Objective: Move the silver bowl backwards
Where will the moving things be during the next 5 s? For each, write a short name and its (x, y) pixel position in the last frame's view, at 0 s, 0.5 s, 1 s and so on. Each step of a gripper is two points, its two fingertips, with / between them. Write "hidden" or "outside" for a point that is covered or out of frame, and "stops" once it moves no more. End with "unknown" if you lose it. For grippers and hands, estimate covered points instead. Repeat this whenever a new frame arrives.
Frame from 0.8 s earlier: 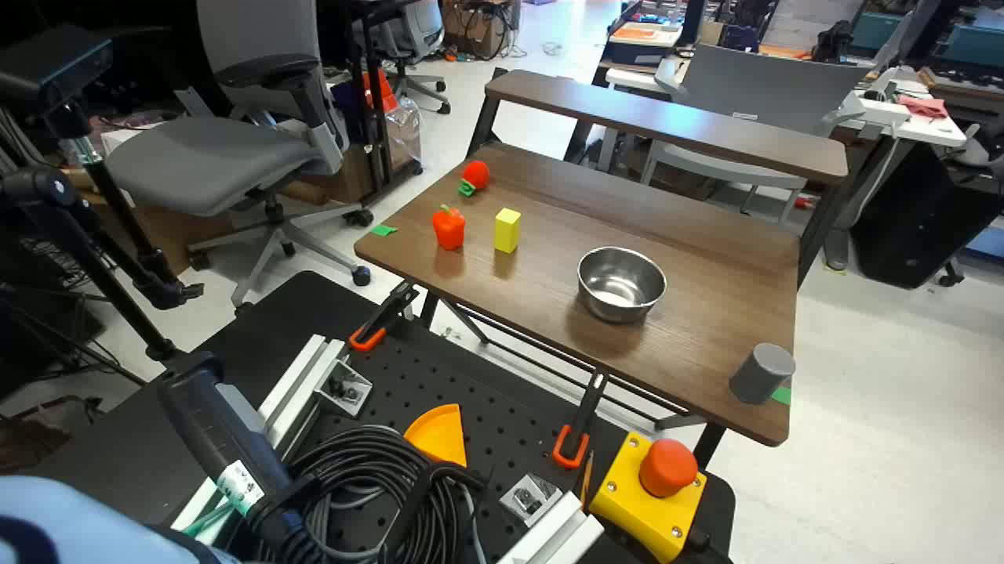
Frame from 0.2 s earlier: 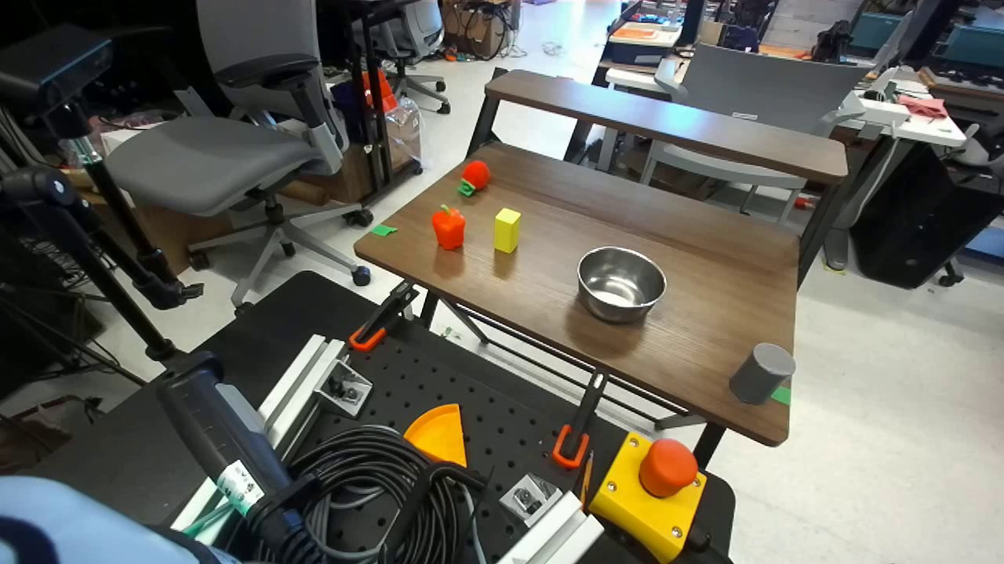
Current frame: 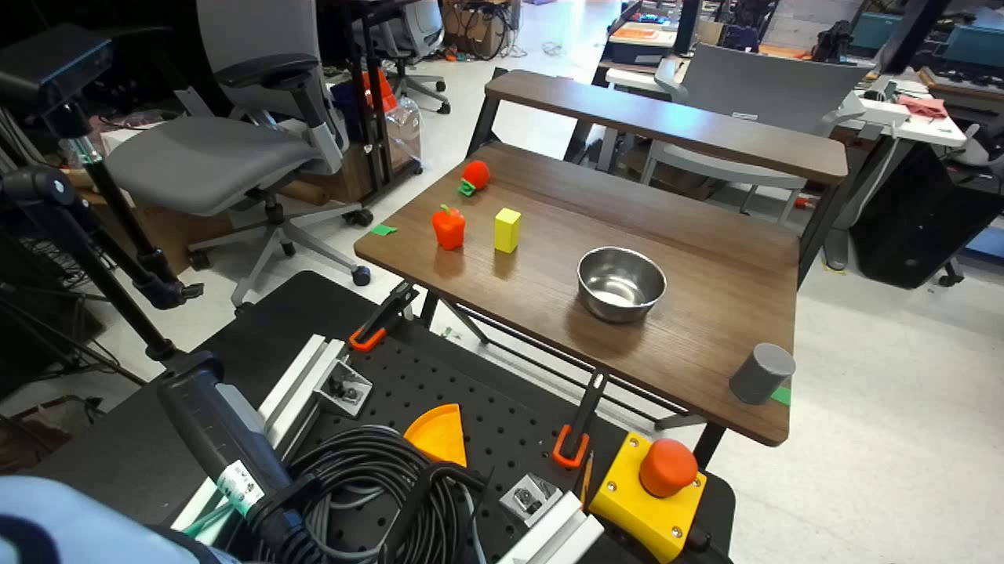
silver bowl: (621, 284) (621, 284) (621, 284) (621, 284) (621, 284) (621, 283) (623, 274) (626, 262) (646, 207) (642, 190) (636, 209)
black Robotiq gripper: (686, 44)/(860, 85) (663, 96)/(798, 127) (651, 177)/(748, 197) (640, 211)/(725, 233) (629, 245)/(702, 269) (619, 277)/(680, 302) (638, 277)/(671, 292) (658, 273)/(664, 278) (678, 216)/(685, 220) (671, 198)/(677, 203) (662, 218)/(668, 222)

